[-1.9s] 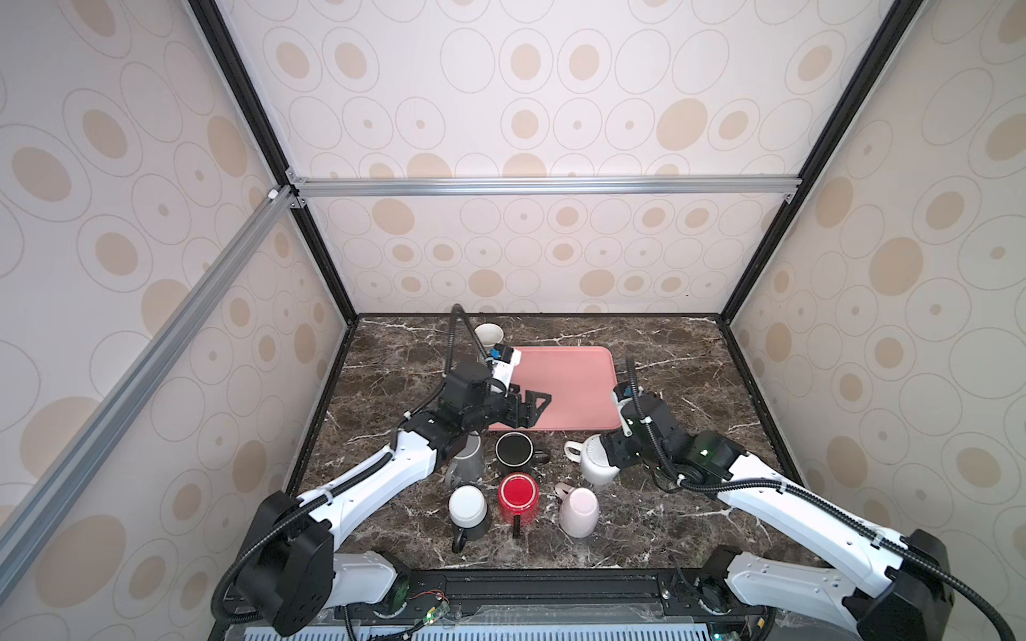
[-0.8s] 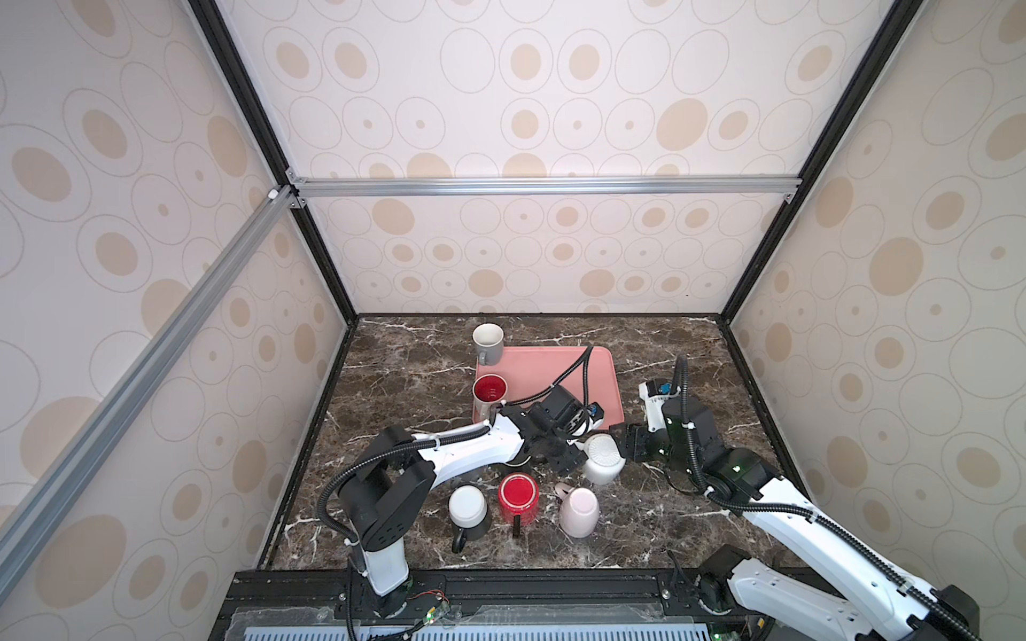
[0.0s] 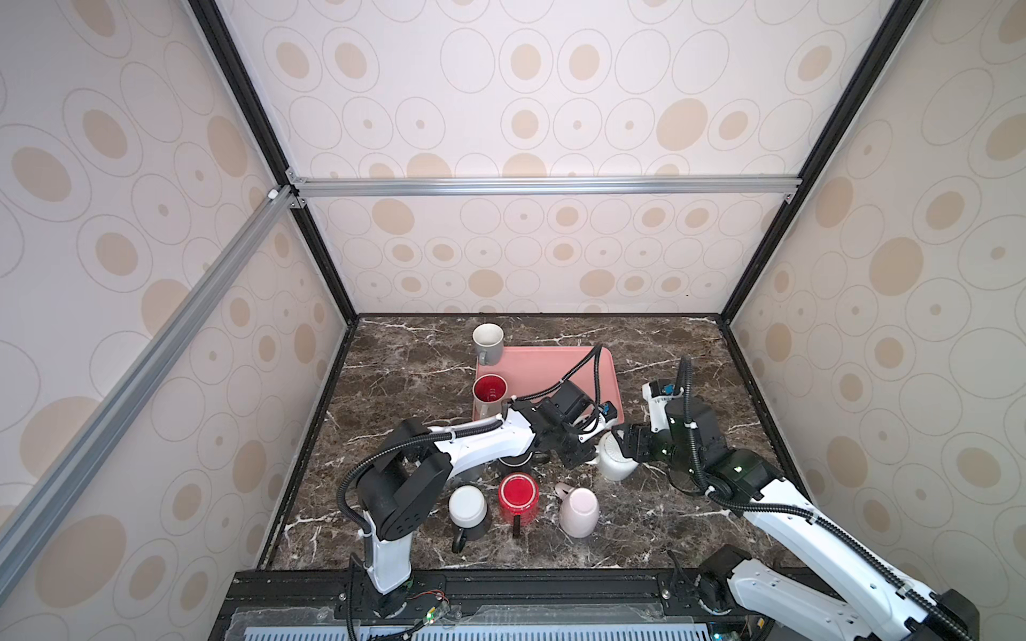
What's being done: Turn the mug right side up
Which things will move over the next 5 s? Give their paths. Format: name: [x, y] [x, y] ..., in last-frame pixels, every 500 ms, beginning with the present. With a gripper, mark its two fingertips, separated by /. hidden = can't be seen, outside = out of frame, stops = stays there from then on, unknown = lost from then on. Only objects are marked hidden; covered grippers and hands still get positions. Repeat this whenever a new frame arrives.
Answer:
white mug: [614, 457] [614, 457] [611, 447] [608, 440] [588, 388] [561, 339] [557, 320] [555, 315] [548, 317] [543, 327] [539, 346]
left gripper: [598, 450]/[588, 462] [598, 452]/[592, 460] [598, 450]/[592, 458] [591, 446]/[586, 453] [572, 401]/[568, 407] [540, 368]/[539, 374] [534, 355]/[534, 361] [531, 350]/[533, 356] [518, 340]/[530, 356] [472, 342]/[504, 356] [443, 350]/[486, 357]
right gripper: [614, 428]/[624, 457] [619, 425]/[628, 454] [622, 425]/[632, 454] [628, 422]/[636, 451] [617, 408]/[634, 445] [577, 385]/[576, 401] [563, 357]/[557, 373] [552, 348]/[548, 357] [542, 348]/[539, 353] [547, 353]/[545, 359] [547, 364]/[549, 371]

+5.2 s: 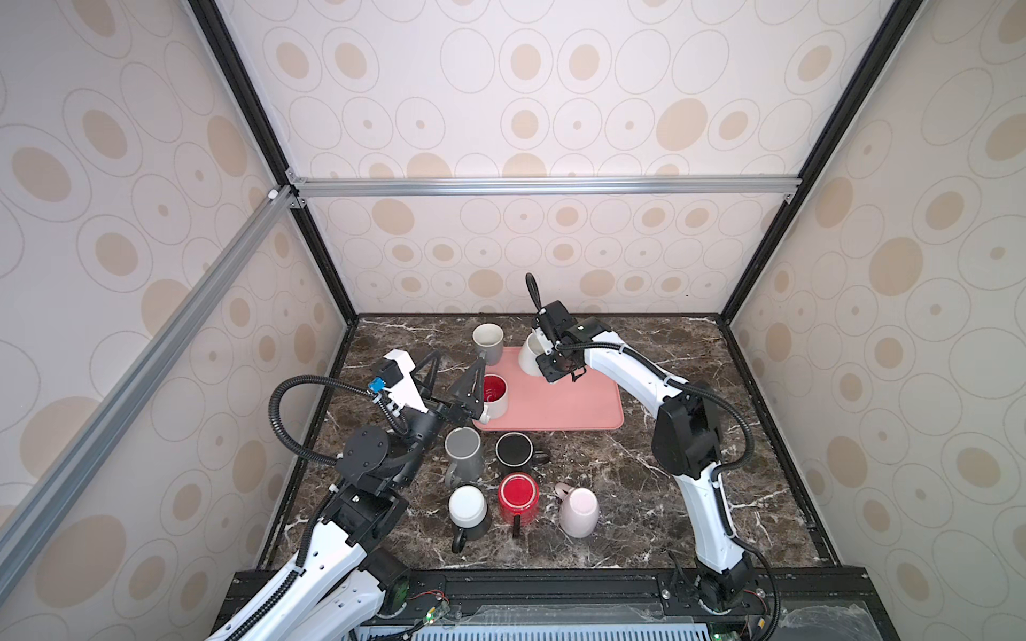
black mug: [516, 454] [516, 454] [516, 454] [516, 454] [516, 454] [516, 454] [516, 454] [516, 454] [516, 454] [530, 451] [547, 404]
left gripper: [438, 354]/[483, 357] [436, 354]/[481, 357] [436, 354]/[481, 357] [437, 354]/[483, 356] [439, 356]/[485, 358] [442, 358]/[487, 361] [444, 360]/[489, 364] [446, 361]/[490, 364] [449, 362]/[492, 365] [450, 362]/[495, 365] [468, 363]/[507, 370]
right gripper: [545, 369]/[550, 375] [534, 362]/[539, 369] [530, 365]/[535, 370] [528, 368]/[537, 374] [532, 388]/[544, 398] [538, 415]/[552, 429] [545, 442]/[559, 459] [541, 450]/[554, 467] [537, 453]/[546, 466] [549, 458]/[556, 466] [558, 421]/[560, 429]

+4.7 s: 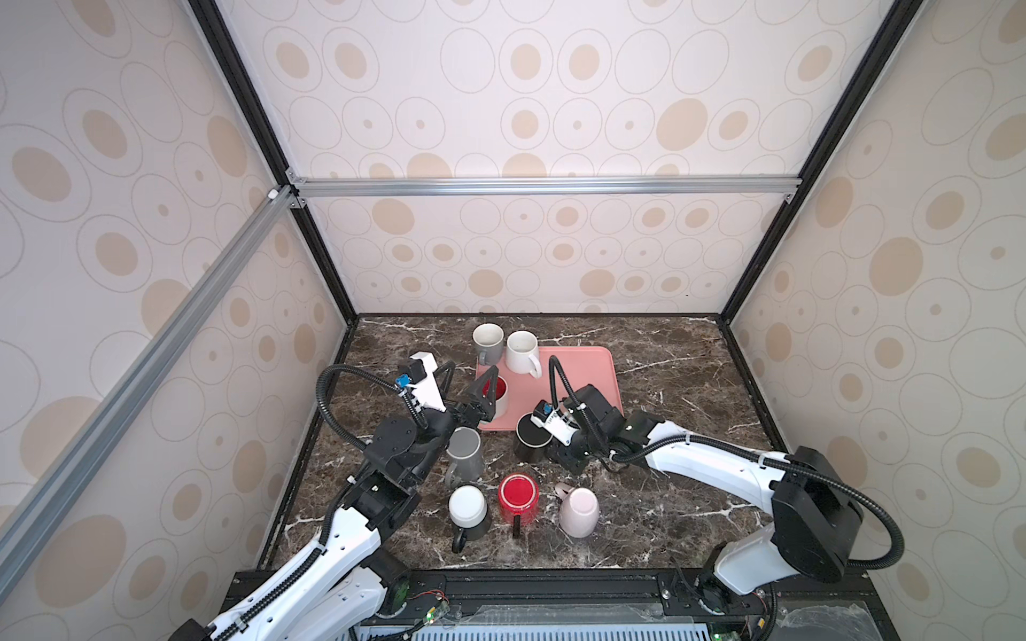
black mug: [535, 437] [556, 375] [550, 325] [528, 337] [518, 343] [524, 341] [529, 341] [533, 363] [536, 381] [533, 385] [530, 390]
left gripper: [454, 362]/[497, 367] [481, 364]/[516, 373] [505, 365]/[527, 381] [515, 369]/[529, 381] [519, 372]/[523, 378] [523, 370]/[524, 375] [523, 367]/[524, 373] [527, 386]/[530, 390] [530, 402]/[535, 405] [526, 407]/[531, 411] [522, 413]/[528, 416]
right gripper: [553, 449]/[558, 457] [563, 397]/[561, 404] [559, 353]/[556, 357] [541, 363]/[539, 369] [532, 367]/[531, 375] [534, 364]/[529, 375] [563, 359]/[555, 377] [577, 366]/[582, 395] [589, 372]/[605, 411] stops

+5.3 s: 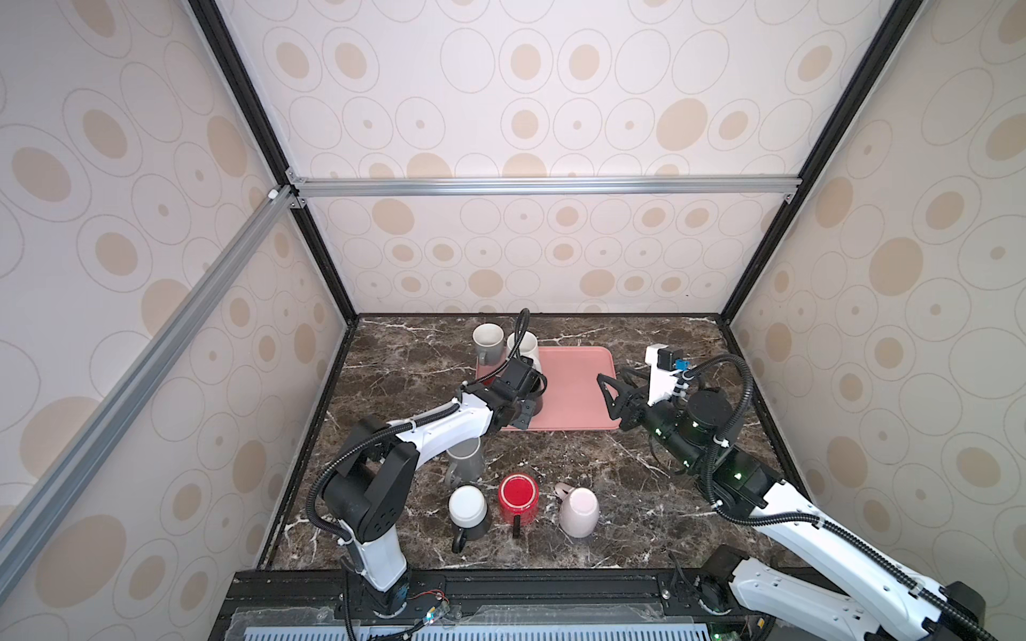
gray mug: [465, 455] [465, 455] [465, 455] [465, 455] [465, 455] [467, 454] [470, 453] [492, 442] stops
left gripper: [519, 417]/[526, 420] [514, 419]/[525, 423] [513, 407]/[522, 423] [520, 381]/[512, 423] [498, 393]/[497, 431] [482, 413]/[483, 446] [478, 434]/[478, 464] [491, 436]/[487, 463] [495, 435]/[490, 464] [496, 451]/[488, 478] [498, 454]/[492, 477]
right gripper: [598, 377]/[612, 417] [596, 377]/[610, 417] [589, 382]/[604, 421] [574, 402]/[574, 431] [559, 417]/[546, 441] [554, 419]/[546, 448] [556, 419]/[549, 448] [561, 418]/[551, 447] stops

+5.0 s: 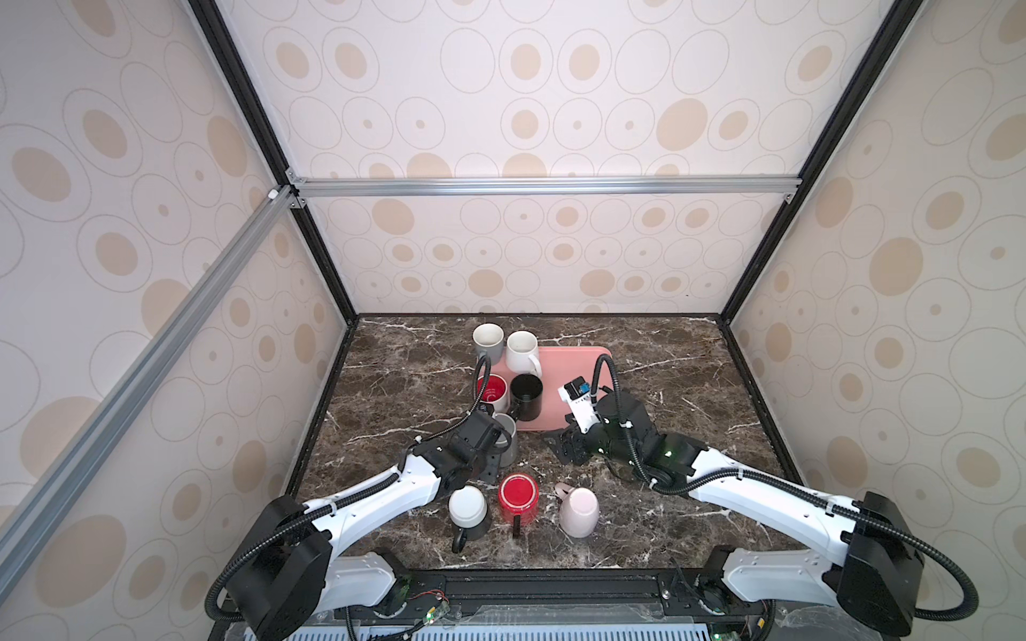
gray mug: [499, 441] [499, 439] [499, 437] [499, 432] [499, 404] [509, 354] [508, 333] [508, 329] [512, 330] [542, 332] [566, 340]
left gripper: [499, 454]/[492, 478] [497, 457]/[491, 475] [496, 459]/[491, 474] [495, 457]/[491, 469] [496, 432]/[495, 442] [504, 382]/[510, 387] [507, 360]/[513, 364] [505, 358]/[515, 358] [501, 359]/[519, 363] [475, 362]/[500, 369] [451, 366]/[483, 373]
right gripper: [566, 417]/[548, 441] [567, 417]/[547, 439] [567, 417]/[547, 439] [568, 416]/[547, 437] [576, 407]/[549, 424] [582, 380]/[563, 389] [552, 368]/[545, 377] [535, 352]/[527, 360] [529, 350]/[525, 356] [555, 349]/[554, 355] [576, 352]/[577, 358]

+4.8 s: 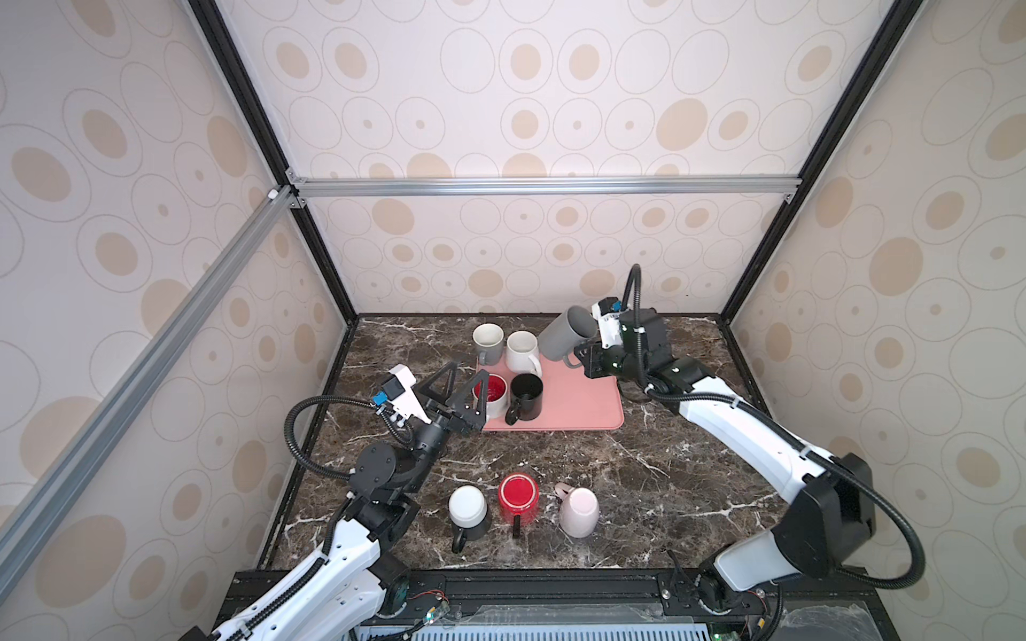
left gripper: [454, 364]/[484, 372] [446, 370]/[482, 376] [444, 372]/[481, 377] [444, 372]/[481, 377] [443, 374]/[480, 379] [443, 378]/[479, 381] [441, 383]/[479, 384] [448, 402]/[484, 401] [438, 410]/[461, 405] [427, 416]/[441, 406] [422, 417]/[436, 404]
right gripper: [577, 348]/[577, 354] [573, 359]/[577, 364] [569, 357]/[575, 362] [565, 358]/[579, 356] [558, 373]/[573, 380] [549, 393]/[563, 414] [520, 450]/[543, 481] [513, 474]/[540, 507] [492, 499]/[518, 525] [472, 517]/[495, 535] [460, 517]/[476, 526]

